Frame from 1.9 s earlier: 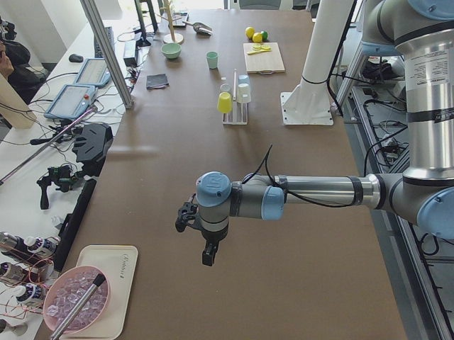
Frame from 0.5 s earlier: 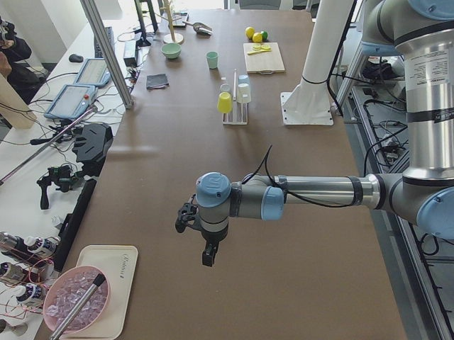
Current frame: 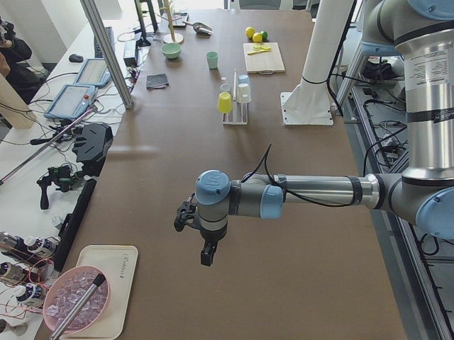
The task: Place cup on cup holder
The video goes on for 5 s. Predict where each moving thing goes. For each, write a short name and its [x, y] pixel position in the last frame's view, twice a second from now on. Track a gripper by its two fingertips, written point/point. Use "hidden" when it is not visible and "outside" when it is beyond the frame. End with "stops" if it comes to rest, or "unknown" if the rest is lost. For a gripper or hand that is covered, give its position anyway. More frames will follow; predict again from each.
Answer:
robot's left gripper: [209, 262]/[218, 237] [209, 262]/[218, 237] [210, 262]/[218, 237] [210, 262]/[218, 237] [208, 261]/[217, 236] [186, 236]/[196, 214] [174, 210]/[185, 190] [181, 195]/[190, 176] [185, 195]/[193, 177] [185, 186]/[194, 169] [188, 186]/[196, 171]
robot's right gripper: [232, 2]/outside [231, 3]/outside [229, 5]/outside [223, 13]/[220, 7] [221, 27]/[216, 19] [217, 41]/[211, 33] [210, 52]/[202, 45] [210, 59]/[200, 54] [213, 64]/[203, 59] [217, 66]/[206, 61] [219, 66]/[208, 62]

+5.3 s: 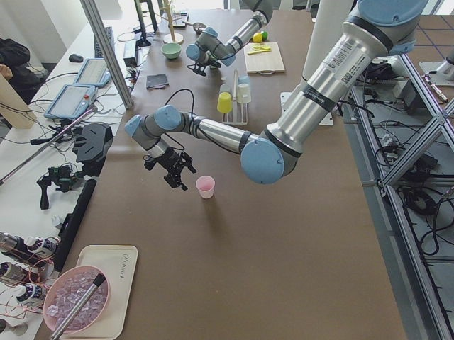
green cup: [212, 60] [212, 60] [212, 60] [212, 60] [211, 57] [208, 50] [203, 41] [203, 36] [205, 36] stops
robot's left gripper: [187, 189]/[195, 173] [184, 193]/[193, 177] [188, 193]/[195, 178] [191, 196]/[197, 180] [193, 197]/[199, 181] [195, 198]/[200, 181] [199, 198]/[203, 182] [202, 198]/[206, 183] [203, 199]/[208, 183] stops
robot's right gripper: [219, 66]/[208, 62] [219, 65]/[209, 61] [219, 63]/[208, 59] [219, 62]/[208, 59] [218, 61]/[209, 58] [213, 55]/[205, 53] [209, 47]/[201, 46] [209, 40]/[201, 38] [209, 42]/[200, 41] stops

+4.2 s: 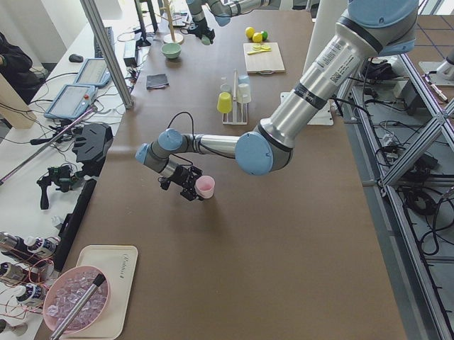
pink cup: [206, 187] [206, 185] [206, 183] [204, 177] [197, 164] [189, 151] [169, 147] [174, 135] [181, 121] [193, 105] [205, 89]
green cup: [206, 38] [206, 39] [205, 40] [204, 41] [205, 42] [205, 42] [203, 38] [202, 36] [202, 37] [207, 45] [212, 52]
robot's left gripper: [203, 200]/[208, 184] [204, 200]/[208, 184] [206, 198]/[209, 187] [205, 190]/[208, 178] [196, 175]/[201, 163] [183, 162]/[192, 151] [159, 155]/[171, 147] [159, 137]/[170, 130] [165, 120]/[176, 114] [177, 98]/[189, 92] [196, 82]/[208, 76]
robot's right gripper: [212, 44]/[203, 43] [212, 43]/[204, 43] [211, 43]/[202, 43] [210, 48]/[200, 48] [209, 49]/[199, 50] [211, 47]/[200, 47] [208, 44]/[197, 43] [205, 40]/[194, 38] [205, 43]/[195, 42] [210, 48]/[200, 48] [214, 56]/[204, 56]

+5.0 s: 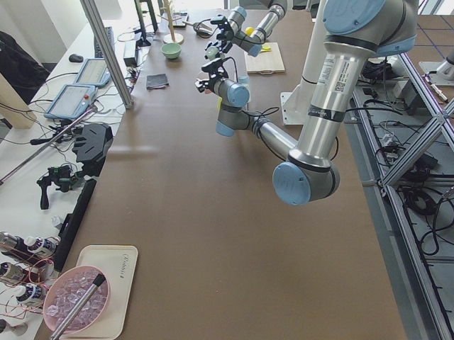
pink cup: [206, 87] [216, 86] [225, 84] [235, 83] [237, 85] [239, 86] [241, 88] [242, 89] [242, 91] stops
green cup: [212, 53] [215, 60] [218, 67] [221, 74] [221, 74] [222, 74] [223, 76] [223, 81] stops
robot's left gripper: [198, 81]/[210, 75] [211, 76]/[223, 69] [220, 77]/[232, 71] [227, 73]/[238, 68] [231, 73]/[242, 68] [234, 77]/[244, 72] [232, 81]/[243, 76] [232, 83]/[243, 78] stops
robot's right gripper: [215, 57]/[205, 57] [216, 69]/[207, 68] [219, 75]/[210, 74] [222, 78]/[212, 76] [223, 79]/[213, 76] [223, 78]/[213, 76] [224, 76]/[213, 74] [227, 75]/[213, 73] [227, 76]/[214, 74] [228, 73]/[215, 71] [228, 63]/[215, 60]

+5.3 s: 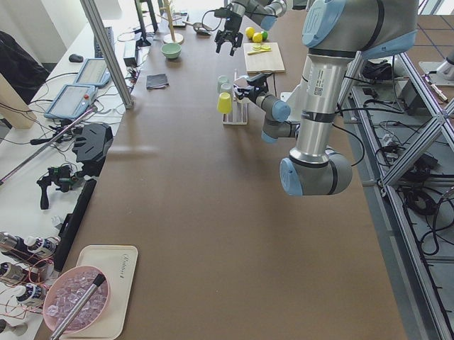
robot's left gripper: [234, 86]/[245, 81] [234, 89]/[245, 84] [234, 94]/[248, 87] [233, 93]/[247, 85] [219, 86]/[233, 79] [190, 87]/[204, 81] [161, 102]/[175, 97] [156, 121]/[170, 115] [173, 149]/[185, 140] [184, 195]/[192, 180] [192, 256]/[195, 232]
robot's right gripper: [230, 55]/[217, 53] [219, 43]/[207, 39] [207, 22]/[196, 15] [216, 4]/outside [226, 3]/outside [229, 7]/[230, 1] [226, 10]/[228, 5] [225, 11]/[227, 6] [226, 10]/[228, 5] stops

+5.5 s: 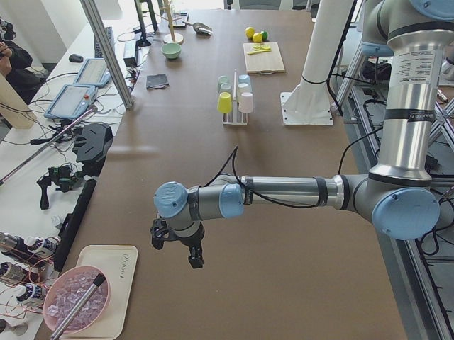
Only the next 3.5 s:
robot's left gripper: [201, 263]/[201, 237] [199, 250]/[198, 224] stops

